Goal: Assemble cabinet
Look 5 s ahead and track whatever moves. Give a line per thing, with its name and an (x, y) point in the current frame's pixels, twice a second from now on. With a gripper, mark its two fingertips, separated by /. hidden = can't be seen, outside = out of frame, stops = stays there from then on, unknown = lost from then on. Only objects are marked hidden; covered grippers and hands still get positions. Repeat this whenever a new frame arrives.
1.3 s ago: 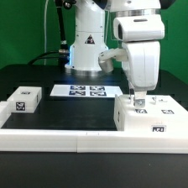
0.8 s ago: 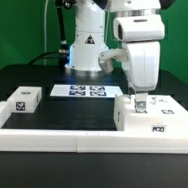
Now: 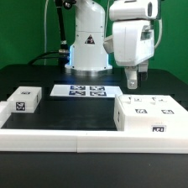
gripper: (134, 87)/(142, 81) (129, 87)/(147, 81) (125, 88)/(160, 83) (130, 86)/(168, 83) (139, 92)/(175, 89) (134, 94)/(171, 91) (133, 98)/(168, 96) (127, 102)/(163, 102) (126, 105)/(162, 104) (121, 113)/(156, 113) (120, 113)/(155, 113)

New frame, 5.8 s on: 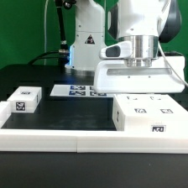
white cabinet body with two doors: (150, 113) (150, 112) (152, 104) (152, 103) (153, 101) (153, 99) (152, 98) (153, 96) (151, 96) (153, 95) (152, 96)
gripper: (134, 113)/(143, 113) (135, 113)/(142, 113) (143, 95)/(143, 95) (144, 88)/(144, 88) (145, 85)/(145, 85) (146, 75)/(146, 75) (145, 73)/(145, 73) (149, 64)/(149, 64) (148, 64)/(148, 64) (150, 60)/(150, 60) (151, 70)/(151, 70)

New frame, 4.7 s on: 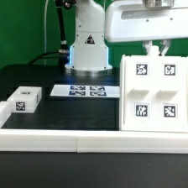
white cabinet body with two doors: (155, 94) (150, 98) (154, 96) (154, 95) (155, 93) (151, 95) (154, 100) (155, 102) stops
gripper: (156, 63)/(156, 63) (146, 71)/(146, 71) (150, 65)/(150, 65) (150, 64)/(150, 64) (154, 54)/(154, 54) (149, 62)/(149, 62) (146, 60)/(146, 60) (148, 59)/(148, 59) (139, 60)/(157, 58) (129, 60)/(166, 57) (122, 65)/(159, 63)

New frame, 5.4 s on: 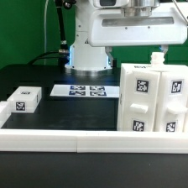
white rectangular cabinet top: (25, 99) (25, 99) (25, 99) (25, 99) (25, 99) (25, 99) (25, 99) (24, 99) (31, 93) (50, 77) (69, 66)
gripper: (118, 67)/(155, 66) (93, 70)/(129, 70) (55, 76)/(91, 77) (34, 76)/(69, 76) (9, 82)/(44, 82) (8, 90)/(42, 91) (7, 96)/(40, 97) (12, 97)/(35, 98) (12, 97)/(35, 98) (34, 77)/(58, 78) (75, 56)/(102, 57)

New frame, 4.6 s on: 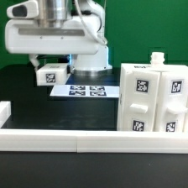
white rectangular cabinet top: (53, 74) (73, 64) (93, 55) (123, 41) (152, 37) (152, 39) (157, 45) (160, 51) (161, 52) (160, 52) (157, 51)
gripper: (41, 73)/(65, 74) (76, 57)/(102, 58) (75, 58)/(102, 59) (107, 39)/(136, 40) (135, 34)/(166, 36) (136, 36)/(167, 37) (141, 43)/(173, 44) (142, 49)/(174, 51) (142, 50)/(174, 51) (142, 50)/(175, 51) (145, 50)/(176, 52)

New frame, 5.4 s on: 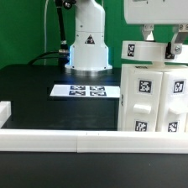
gripper: (151, 50)/(173, 53) (159, 51)/(167, 53) (165, 51)/(164, 54) (170, 37)/(171, 37) (171, 36)/(177, 37) (159, 38)/outside (157, 38)/outside (152, 38)/outside (149, 38)/outside (150, 38)/outside (155, 39)/(176, 36)

